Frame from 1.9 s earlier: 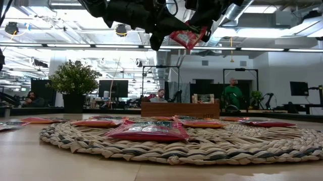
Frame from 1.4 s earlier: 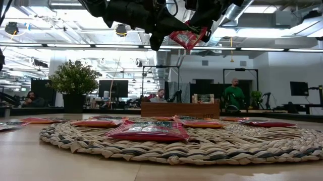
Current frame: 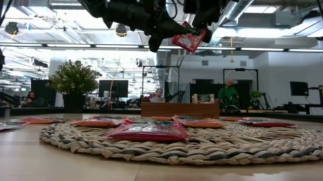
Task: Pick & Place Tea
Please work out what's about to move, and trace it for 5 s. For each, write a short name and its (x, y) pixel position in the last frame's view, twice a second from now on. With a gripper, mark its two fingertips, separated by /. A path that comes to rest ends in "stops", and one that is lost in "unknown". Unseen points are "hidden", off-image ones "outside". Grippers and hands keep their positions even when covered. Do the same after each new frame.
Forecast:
red tea packet: (189, 37) (189, 39) (187, 42) (188, 52) (185, 75) (180, 90) (179, 94) (178, 96) (178, 97) (178, 99) (178, 102)
robot's left gripper: (187, 31)/(187, 31) (186, 33)/(186, 33) (184, 38)/(184, 38) (178, 52)/(179, 50) (133, 84)/(137, 85) (100, 82)/(104, 85) (92, 73)/(97, 74) (95, 72)/(100, 72) (99, 71)/(103, 71) stops
robot's right gripper: (193, 27)/(191, 40) (192, 32)/(191, 40) (191, 39)/(191, 39) (192, 47)/(192, 47) (188, 69)/(188, 69) (182, 83)/(182, 83) (181, 92)/(181, 92) (179, 91)/(179, 91) (178, 91)/(178, 91) (180, 95)/(180, 95) (179, 95)/(179, 95)

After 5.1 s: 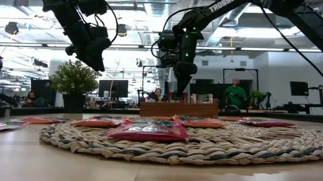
red tea packet: (267, 123) (267, 123) (267, 123) (267, 123) (267, 123) (265, 123) (259, 122) (261, 118) (227, 94) (187, 64) (180, 77)
round woven placemat: (183, 141) (183, 141) (183, 141) (183, 141) (184, 141) (185, 140) (187, 139) (191, 140) stops
robot's left gripper: (99, 71)/(104, 71) (105, 69)/(109, 69) (104, 71)/(108, 70) (103, 71)/(108, 70) (106, 71)/(111, 69) (106, 71)/(111, 69) (106, 71)/(111, 69) (106, 71)/(111, 69) (109, 70)/(113, 68) (109, 69)/(113, 67) (112, 67)/(117, 65)
robot's right gripper: (179, 95)/(178, 95) (184, 88)/(183, 87) (204, 57)/(202, 62) (253, 65)/(247, 71) (259, 103)/(252, 105) (269, 126)/(258, 128) (258, 124)/(253, 124) (260, 118)/(260, 118) (229, 76)/(229, 76) (196, 57)/(196, 57) (187, 68)/(187, 68)

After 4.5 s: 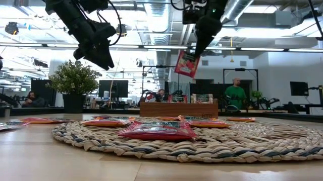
red tea packet: (187, 64) (180, 77) (179, 83) (179, 89) (179, 95) (178, 97) (178, 99) (178, 103) stops
robot's left gripper: (109, 69)/(113, 67) (112, 67)/(117, 65) (115, 72)/(119, 70) (118, 72)/(122, 70) (118, 72)/(122, 70) (118, 72)/(122, 70) (118, 72)/(122, 70) (118, 72)/(122, 70) (111, 77)/(114, 75) (109, 92)/(112, 92) (108, 102)/(110, 101)
robot's right gripper: (196, 57)/(196, 57) (187, 68)/(187, 68) (183, 81)/(183, 81) (184, 81)/(184, 81) (186, 88)/(186, 88) (185, 91)/(185, 91) (184, 91)/(183, 91) (191, 84)/(190, 83) (220, 59)/(219, 60) (231, 61)/(230, 63) (230, 69)/(230, 72)

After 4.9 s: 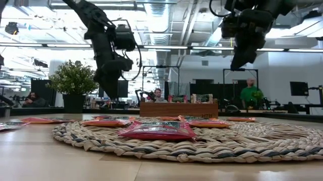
red tea packet: (102, 118) (102, 118) (103, 117) (104, 116) (103, 114) (117, 99) (140, 76) (163, 54) (171, 47) (169, 49) (167, 52)
robot's left gripper: (112, 100)/(114, 99) (108, 106)/(109, 105) (112, 108)/(114, 108) (107, 119)/(108, 120) (108, 119)/(108, 119) (122, 80)/(122, 80) (155, 43)/(155, 43) (168, 42)/(168, 42) (169, 40)/(169, 40) (165, 45)/(165, 45) (166, 45)/(166, 45)
robot's right gripper: (232, 68)/(231, 70) (229, 73)/(228, 75) (229, 72)/(228, 74) (229, 72)/(228, 74) (229, 72)/(228, 74) (213, 62)/(213, 64) (188, 37)/(189, 39) (184, 28)/(185, 34) (172, 36)/(175, 43) (169, 39)/(170, 42) (170, 40)/(171, 43)

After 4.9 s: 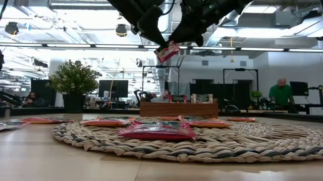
red tea packet: (167, 52) (167, 52) (167, 52) (167, 52) (166, 53) (166, 53) (169, 51) (169, 51) (169, 51) (172, 59) (176, 72)
robot's left gripper: (165, 45)/(165, 45) (166, 44)/(166, 44) (167, 43)/(167, 43) (167, 43)/(167, 43) (166, 43)/(166, 43) (167, 42)/(167, 42) (168, 42)/(168, 42) (170, 40)/(170, 40) (169, 40)/(169, 40) (166, 39)/(170, 39) (134, 52)/(139, 54)
robot's right gripper: (170, 40)/(170, 42) (170, 43)/(170, 43) (173, 46)/(173, 46) (173, 47)/(173, 47) (173, 47)/(173, 47) (173, 46)/(173, 46) (172, 44)/(173, 46) (172, 44)/(173, 46) (173, 44)/(173, 45) (173, 46)/(173, 46) (181, 64)/(181, 64)

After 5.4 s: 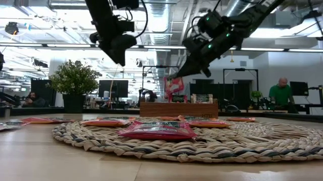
red tea packet: (174, 85) (176, 90) (178, 96) (179, 102) stops
robot's left gripper: (118, 63)/(123, 66) (113, 73)/(118, 75) (115, 73)/(120, 75) (118, 72)/(123, 74) (123, 71)/(129, 72) (123, 71)/(129, 72) (101, 80)/(105, 80) (86, 79)/(90, 77) (74, 72)/(77, 69) (41, 52)/(42, 45) (37, 54)/(34, 48)
robot's right gripper: (178, 75)/(178, 75) (180, 80)/(180, 80) (179, 90)/(179, 90) (182, 93)/(182, 93) (182, 94)/(183, 95) (184, 85)/(187, 85) (190, 72)/(191, 72) (217, 53)/(215, 56) (229, 20)/(223, 27) (186, 0)/(182, 11) (175, 58)/(173, 66)

